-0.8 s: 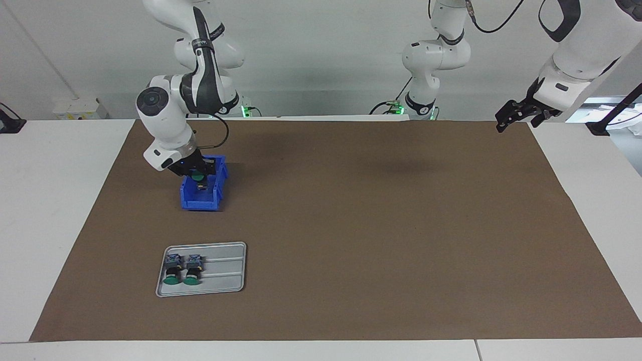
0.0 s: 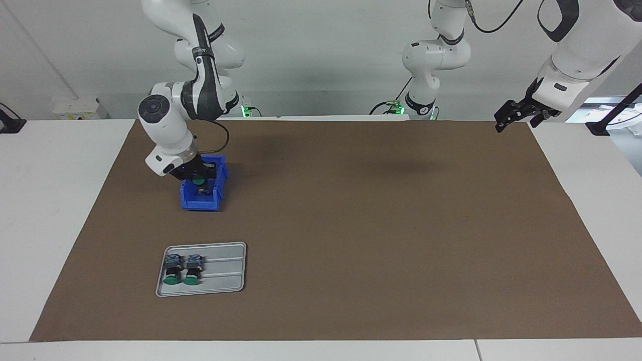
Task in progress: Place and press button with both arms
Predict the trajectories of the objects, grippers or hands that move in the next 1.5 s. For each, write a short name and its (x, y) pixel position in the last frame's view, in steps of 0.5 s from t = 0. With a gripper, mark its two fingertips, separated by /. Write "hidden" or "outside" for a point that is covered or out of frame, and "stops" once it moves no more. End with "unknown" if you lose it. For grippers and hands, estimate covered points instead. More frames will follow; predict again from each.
robot's right gripper: (197, 183)/(207, 183) (196, 183)/(208, 183) (191, 183)/(207, 182) (168, 167)/(199, 166)

